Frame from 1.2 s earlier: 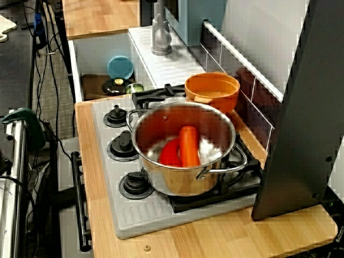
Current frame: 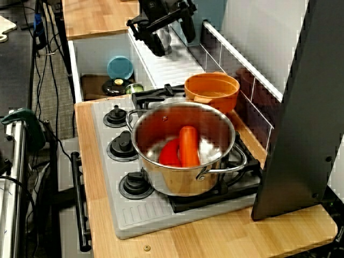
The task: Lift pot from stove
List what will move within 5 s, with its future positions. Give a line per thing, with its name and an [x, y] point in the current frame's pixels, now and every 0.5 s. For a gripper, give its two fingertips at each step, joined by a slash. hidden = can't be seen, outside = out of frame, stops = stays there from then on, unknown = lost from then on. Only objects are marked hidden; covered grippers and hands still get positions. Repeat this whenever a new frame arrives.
orange plastic pot: [212, 92] [212, 92] [212, 92] [212, 92] [212, 92] [212, 92] [212, 92] [212, 92] [210, 90] [208, 88] [206, 87]
black robot gripper: [161, 55]/[191, 41] [170, 57]/[200, 45] [174, 54]/[203, 45] [171, 43]/[199, 37] [167, 31]/[194, 29] [169, 47]/[197, 44] [172, 62]/[199, 60] [174, 75]/[200, 73] [175, 79]/[197, 77] [177, 83]/[193, 82] [178, 88]/[189, 87]

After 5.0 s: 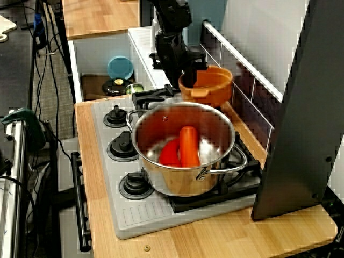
orange plastic pot: [206, 87] [209, 66] [212, 45] [212, 34] [209, 28] [206, 20] [204, 11] [202, 7] [202, 6] stops
black robot gripper: [178, 88]/[189, 87] [181, 67]/[191, 66] [183, 47]/[194, 45] [183, 36]/[193, 34] [180, 32]/[190, 30] [178, 24]/[187, 22] [175, 17]/[184, 14] [174, 13]/[183, 10] stops

